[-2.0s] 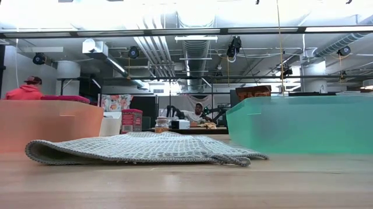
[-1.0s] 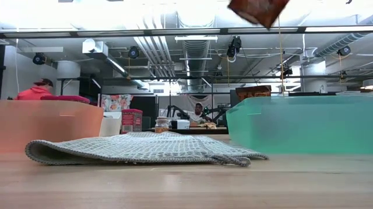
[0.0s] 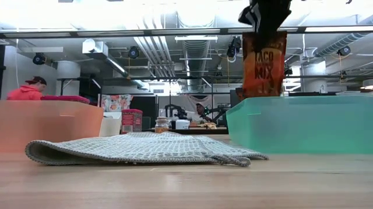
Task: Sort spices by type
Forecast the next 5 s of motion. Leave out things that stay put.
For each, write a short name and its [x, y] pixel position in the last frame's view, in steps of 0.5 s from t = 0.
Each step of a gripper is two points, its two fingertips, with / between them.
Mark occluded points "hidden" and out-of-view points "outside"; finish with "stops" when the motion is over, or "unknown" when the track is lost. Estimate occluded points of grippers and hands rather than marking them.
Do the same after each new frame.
taco seasoning packet: [264, 66] [265, 83] [264, 97] [261, 104] [262, 107] stops
robot's right gripper: [256, 51]/[256, 51] [256, 72]/[256, 72] [255, 86]/[255, 86] [251, 88]/[251, 88] [255, 95]/[255, 95] [255, 97]/[254, 97] [256, 96]/[252, 97] [252, 72]/[246, 75] [274, 15]/[271, 27] outside outside

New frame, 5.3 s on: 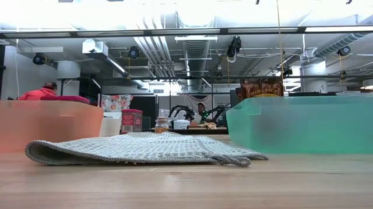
small glass spice jar: hidden hidden hidden hidden hidden [286, 30] [247, 60] [199, 98] [160, 128] stops
robot's left gripper: outside outside outside outside outside outside outside [162, 32]/[162, 27] [163, 38]/[161, 34] [134, 3]/outside outside
robot's right gripper: outside outside outside outside outside [340, 2]/[351, 17] [189, 12]/[195, 22] [180, 14]/[183, 21] [185, 31]/[185, 31] [168, 82]/[169, 82] [162, 116]/[162, 113]

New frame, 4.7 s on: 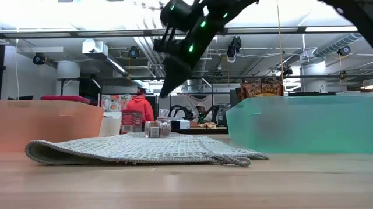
small glass spice jar: [157, 129] [157, 129] [161, 105] [165, 82] [174, 26] [181, 26] [178, 23] [176, 21] [176, 20] [177, 23] hidden
robot's left gripper: outside outside outside outside [119, 12]/[116, 12] [151, 3]/[150, 2] [161, 18]/[160, 23] [167, 20]/[167, 25] [168, 21]/[168, 24] [166, 24]/[167, 27] outside
robot's right gripper: [162, 96]/[164, 95] [160, 116]/[159, 114] [160, 134]/[159, 131] [160, 108]/[160, 107] [175, 30]/[174, 34] [181, 30]/[181, 32] [177, 28]/[177, 30] [176, 26]/[176, 28] [176, 26]/[176, 28] [175, 22]/[175, 26] outside/[201, 6]

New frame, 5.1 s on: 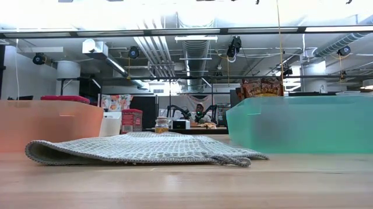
small glass spice jar: hidden hidden hidden hidden [177, 0] [182, 10] [178, 10] [171, 0] hidden hidden hidden
robot's left gripper: outside outside outside outside outside outside [160, 1]/outside [167, 9]/[167, 2] [170, 6]/outside [175, 1]/outside outside
robot's right gripper: outside outside outside outside outside [180, 20]/[185, 18] outside/[170, 3] outside outside outside outside

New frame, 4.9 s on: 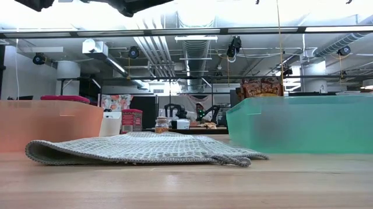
small glass spice jar: hidden hidden hidden hidden hidden [193, 18] [193, 18] [194, 17] [193, 14] [191, 13] [174, 21]
robot's left gripper: outside outside outside outside outside outside [174, 7]/outside [186, 21]/[197, 5] [192, 15]/outside [193, 14]/[201, 2] [191, 13]/[198, 1]
robot's right gripper: outside outside outside outside outside [187, 23]/[191, 17] [186, 21]/[190, 14] stops

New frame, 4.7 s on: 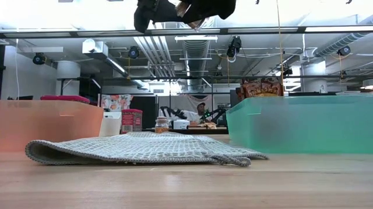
small glass spice jar: [191, 14] [163, 26] [117, 60] [104, 86] [104, 99] hidden hidden hidden hidden hidden hidden
robot's left gripper: [193, 15]/[201, 2] [178, 17]/[185, 7] [118, 59]/[124, 58] [101, 89]/[107, 89] [104, 104]/[111, 105] [101, 114]/[108, 115] [99, 117]/[106, 118] [96, 123]/[103, 123] [97, 121]/[106, 122] [101, 106]/[110, 108] [119, 73]/[125, 69]
robot's right gripper: [185, 22]/[191, 13] [185, 21]/[191, 12] [182, 17]/[190, 9] [183, 19]/[191, 11] [189, 27]/[196, 20] [189, 28]/[197, 21] [189, 28]/[197, 21] [189, 28]/[198, 21] [189, 28]/[198, 21] [188, 27]/[197, 20] [187, 29]/[197, 26]

